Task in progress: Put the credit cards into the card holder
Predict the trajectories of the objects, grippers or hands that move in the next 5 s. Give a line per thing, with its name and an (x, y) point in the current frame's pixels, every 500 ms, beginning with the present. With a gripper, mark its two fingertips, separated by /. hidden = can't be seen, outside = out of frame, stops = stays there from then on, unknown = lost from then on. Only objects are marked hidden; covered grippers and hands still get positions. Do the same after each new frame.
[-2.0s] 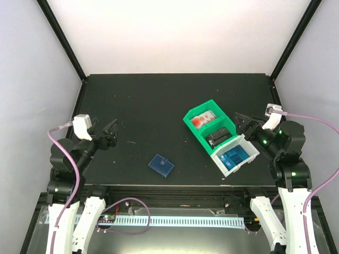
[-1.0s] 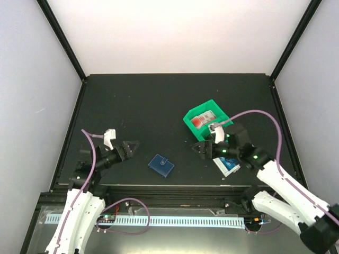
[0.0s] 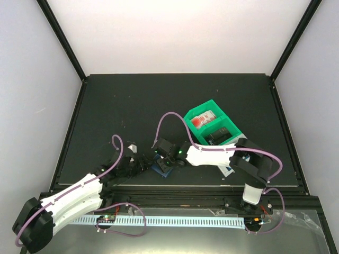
blue card holder: (161, 166) (161, 166) (161, 165) (160, 164) (160, 164) (159, 164) (159, 164) (159, 164) (161, 162) (164, 159) (163, 160)
robot's left gripper: (144, 168)/(154, 161) (144, 169)/(153, 163) (148, 168)/(155, 163) (152, 167)/(155, 165) (153, 164)/(154, 163) (153, 164)/(154, 163) (153, 164)/(154, 163) (153, 164)/(154, 164) (149, 165)/(158, 161) (149, 160)/(160, 155) (148, 163)/(159, 158)
robot's right gripper: (158, 166)/(167, 159) (160, 164)/(168, 160) (161, 162)/(168, 160) (161, 161)/(167, 161) (173, 154)/(180, 153) (162, 157)/(173, 153) (168, 157)/(172, 156) (164, 158)/(167, 157) (167, 154)/(168, 153) stops

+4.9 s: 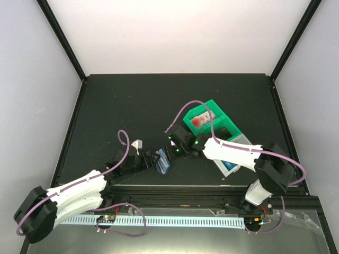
blue card holder: (164, 160) (162, 160) (162, 162) (162, 162) (163, 164) (161, 165) (157, 167) (157, 169) (157, 169) (160, 166) (162, 166)
robot's left gripper: (149, 161)/(160, 156) (148, 165)/(160, 159) (148, 164)/(161, 158) (148, 164)/(156, 161) (150, 161)/(156, 160) (149, 162)/(156, 161) (141, 161)/(149, 158) (139, 164)/(146, 162) (136, 162)/(144, 158) (136, 161)/(142, 157) (150, 162)/(153, 160)
robot's right gripper: (167, 152)/(168, 152) (167, 152)/(167, 152) (167, 152)/(167, 152) (172, 150)/(178, 148) (162, 147)/(167, 145) (157, 164)/(160, 162) (154, 166)/(161, 164) (157, 163)/(159, 162) (149, 169)/(159, 164) (151, 169)/(165, 160) (152, 168)/(164, 160)

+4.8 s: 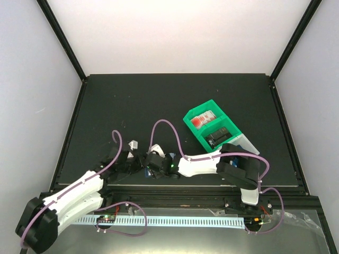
black credit card: (218, 137) (218, 137) (218, 137) (218, 137) (218, 137) (216, 138) (214, 139) (213, 139) (212, 140) stops
robot's right gripper: (152, 168)/(164, 160) (156, 169)/(168, 161) (187, 134)/(202, 129) (207, 134)/(215, 132) (208, 138)/(214, 136) (209, 138)/(212, 137) (204, 137)/(208, 136) (202, 140)/(207, 139) (201, 141)/(206, 140) (200, 147)/(204, 146) (197, 148)/(204, 146)

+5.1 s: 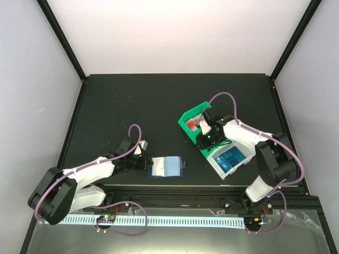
black credit card: (210, 140) (209, 140) (209, 140) (208, 141) (203, 139) (186, 152) (170, 159) (165, 159) (164, 159) (159, 168) (160, 168)
robot's left gripper: (149, 164)/(153, 163) (149, 164)/(153, 163) (149, 163)/(153, 163) (148, 164)/(152, 164) (146, 163)/(152, 162) (144, 157)/(155, 156) (154, 159)/(161, 155) (162, 161)/(163, 156) (163, 158)/(163, 158) (159, 166)/(159, 166) (157, 166)/(157, 166)
robot's right gripper: (196, 148)/(204, 146) (198, 141)/(200, 141) (197, 140)/(203, 138) (199, 143)/(199, 142) (201, 137)/(201, 137) (186, 149)/(186, 149) (171, 158)/(171, 158) (166, 157)/(166, 157) (165, 155)/(165, 156) (170, 159)/(175, 160) (169, 173)/(178, 171)

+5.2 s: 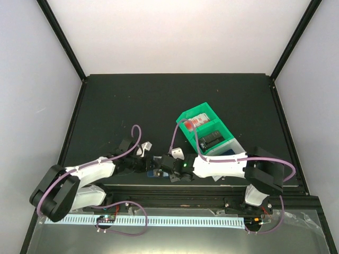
blue card holder: (165, 167) (165, 167) (165, 167) (166, 167) (167, 167) (166, 167) (165, 167) (163, 166) (160, 166) (155, 166) (148, 167)
black credit card: (161, 168) (162, 167) (163, 166) (164, 166) (164, 166) (166, 167) (167, 167) (164, 168) (160, 167) (157, 167) (150, 168)
robot's left gripper: (158, 166)/(159, 166) (160, 164)/(161, 164) (161, 164)/(161, 164) (162, 165)/(163, 165) (164, 166)/(164, 165) (166, 167)/(167, 167) (167, 166)/(168, 166) (164, 166)/(169, 163) (160, 165)/(169, 162) (156, 167)/(169, 163) (147, 168)/(164, 166)

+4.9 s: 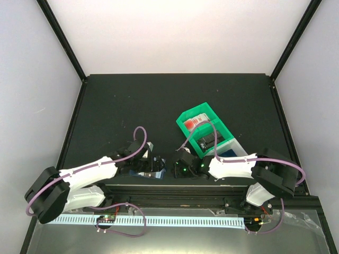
black credit card: (150, 168) (149, 169) (148, 169) (152, 168) (154, 168) hidden hidden hidden (156, 166) stops
robot's left gripper: (148, 167)/(164, 165) (140, 166)/(158, 165) (139, 170)/(155, 169) (147, 168)/(159, 168) (150, 167)/(160, 166) (147, 167)/(155, 165) (149, 167)/(155, 166) (151, 167)/(157, 166) stops
robot's right gripper: (172, 171)/(178, 170) (171, 171)/(178, 170) (162, 172)/(168, 171) (162, 174)/(168, 172) (170, 170)/(175, 169) (157, 181)/(164, 175) (158, 180)/(166, 174) (161, 176)/(166, 173) (164, 174)/(171, 170) (162, 167)/(168, 165) (161, 169)/(165, 168)

